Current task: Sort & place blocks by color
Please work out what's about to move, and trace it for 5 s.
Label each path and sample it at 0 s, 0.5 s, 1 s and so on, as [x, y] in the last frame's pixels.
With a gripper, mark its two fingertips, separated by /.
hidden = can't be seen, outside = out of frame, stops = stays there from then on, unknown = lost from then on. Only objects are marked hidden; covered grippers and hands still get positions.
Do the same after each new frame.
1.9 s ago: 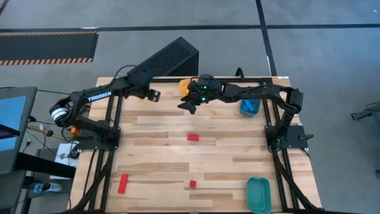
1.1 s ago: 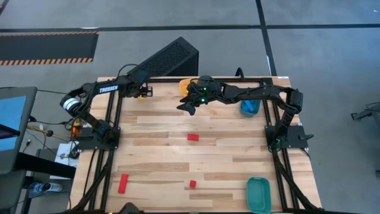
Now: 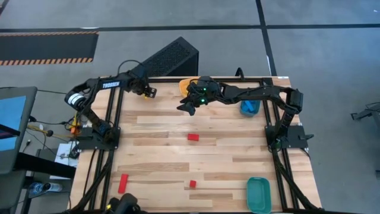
small yellow block: [145, 96] hidden [179, 89] [186, 78] [188, 82] [186, 89] stops
robot's left gripper: [144, 91]/[149, 93] [150, 96]/[153, 97] [179, 91]/[180, 93] [187, 78]/[188, 80] [187, 82]/[189, 85] [186, 79]/[189, 84] [182, 63]/[185, 67] [192, 56]/[195, 60] [192, 45]/[195, 49] [194, 42]/[196, 45] [198, 58]/[201, 61]
robot's right gripper: [176, 109]/[179, 103] [177, 109]/[180, 103] [197, 84]/[202, 79] [199, 90]/[205, 87] [202, 88]/[207, 86] [204, 91]/[210, 88] [205, 90]/[211, 86] [212, 94]/[217, 87] [232, 89]/[236, 85] [227, 95]/[232, 92] [227, 106]/[231, 100]

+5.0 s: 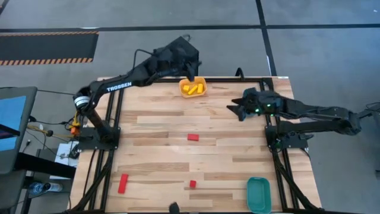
long red block: [123, 184] [123, 184] [123, 184] [123, 184] [123, 184] [124, 184] [126, 184] [128, 183] [130, 179] [132, 177] [140, 172]
robot's left gripper: [198, 58]/[201, 61] [193, 86]/[197, 90] [169, 95]/[172, 99] [146, 138]/[148, 143] [137, 153]/[138, 159] [123, 165]/[128, 172] [120, 178]/[125, 185] [128, 171]/[132, 179] [130, 169]/[135, 176] [132, 167]/[135, 174] [142, 164]/[142, 167]
robot's right gripper: [227, 106]/[231, 100] [213, 130]/[215, 123] [200, 134]/[203, 127] [172, 139]/[180, 133] [165, 154]/[175, 150] [168, 155]/[179, 151] [169, 155]/[179, 151] [170, 157]/[180, 153] [170, 157]/[180, 154] [170, 160]/[180, 156] [182, 154]/[194, 150]

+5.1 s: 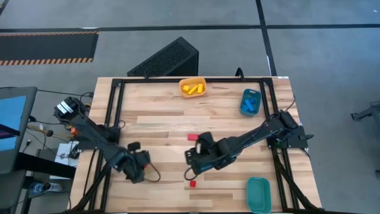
long red block: [142, 171] [164, 155] [179, 130] [185, 106] [191, 83] [195, 74] [200, 78] [204, 89] [206, 96] [212, 110] [231, 140]
robot's left gripper: [145, 161]/[145, 165] [168, 151]/[168, 155] [183, 125]/[181, 129] [186, 88]/[185, 91] [189, 75]/[188, 79] [193, 67]/[193, 70] [197, 69]/[197, 69] [203, 81]/[203, 81] [205, 90]/[206, 90] [208, 99]/[209, 100] [208, 114]/[208, 118]
robot's right gripper: [190, 152]/[202, 148] [195, 158]/[204, 157] [205, 143]/[210, 139] [210, 116]/[208, 112] [219, 101]/[213, 98] [219, 94]/[213, 92] [213, 95]/[212, 90] [210, 93]/[209, 92] [205, 101]/[204, 100] [204, 109]/[204, 108] [229, 145]/[232, 144]

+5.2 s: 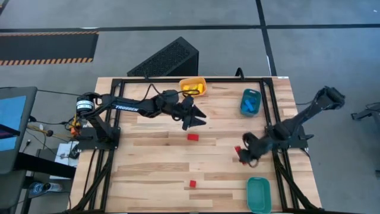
long red block: [240, 155] [261, 187] [260, 188] [259, 188] [259, 186] stops
medium red block: [193, 137] [193, 137] [193, 137] [193, 137] [193, 137] [193, 137] [193, 137] [196, 136] [202, 132] [203, 128] [202, 128]
teal green tray: [259, 195] [259, 195] [259, 195] [261, 190] [263, 186] stops
robot's left gripper: [206, 116]/[206, 122] [197, 125]/[196, 133] [197, 124]/[196, 132] [196, 121]/[196, 129] [191, 125]/[190, 133] [192, 125]/[190, 134] [193, 130]/[192, 139] [192, 132]/[192, 139] [200, 131]/[200, 134] [202, 123]/[201, 128] [202, 126]/[201, 130]
robot's right gripper: [239, 160]/[241, 159] [261, 193]/[265, 191] [261, 207]/[265, 205] [258, 188]/[265, 185] [260, 175]/[268, 173] [240, 163]/[246, 162] [227, 157]/[233, 155] [227, 156]/[233, 154] [216, 143]/[222, 141] [205, 133]/[212, 132] [200, 131]/[206, 131]

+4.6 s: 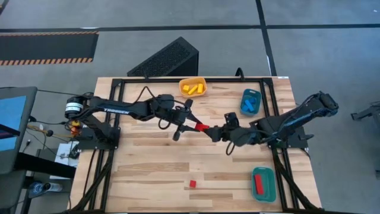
medium red block: [202, 128] [202, 128] [206, 137] [248, 167] [263, 186] stops
robot's left gripper: [201, 125]/[200, 129] [202, 126]/[201, 130] [202, 127]/[200, 134] [197, 130]/[194, 139] [193, 134]/[190, 143] [189, 139]/[186, 148] [186, 143]/[183, 152] [176, 150]/[172, 159] [183, 152]/[180, 162] [178, 167]/[176, 176] [180, 177]/[179, 187]
robot's right gripper: [203, 130]/[210, 130] [201, 132]/[206, 131] [205, 137]/[206, 137] [252, 168]/[253, 167] [266, 190]/[267, 188] [264, 192]/[269, 185] [248, 174]/[257, 171] [233, 176]/[241, 174] [221, 175]/[226, 169] [221, 183]/[226, 175] [215, 179]/[218, 169]

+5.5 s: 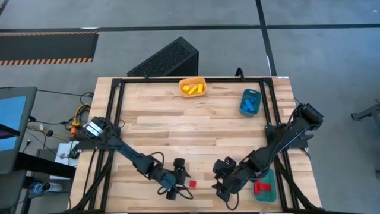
small red cube: [193, 184] [194, 182] [196, 180] [198, 176] hidden hidden hidden hidden hidden [258, 190] [258, 190]
robot's left gripper: [190, 178]/[188, 188] [194, 179]/[192, 188] [198, 175]/[196, 185] [198, 173]/[198, 178] [199, 171]/[199, 172] [199, 169]/[200, 174] [200, 168]/[200, 175] [200, 167]/[201, 174] [203, 163]/[204, 169] stops
robot's right gripper: [212, 188]/[215, 178] [216, 192]/[219, 182] [216, 190]/[219, 181] [215, 187]/[218, 178] [220, 180]/[225, 172] [243, 170]/[249, 162] [249, 177]/[249, 167] [249, 178]/[250, 168] [246, 174]/[248, 164] [245, 178]/[247, 169] [245, 178]/[246, 173]

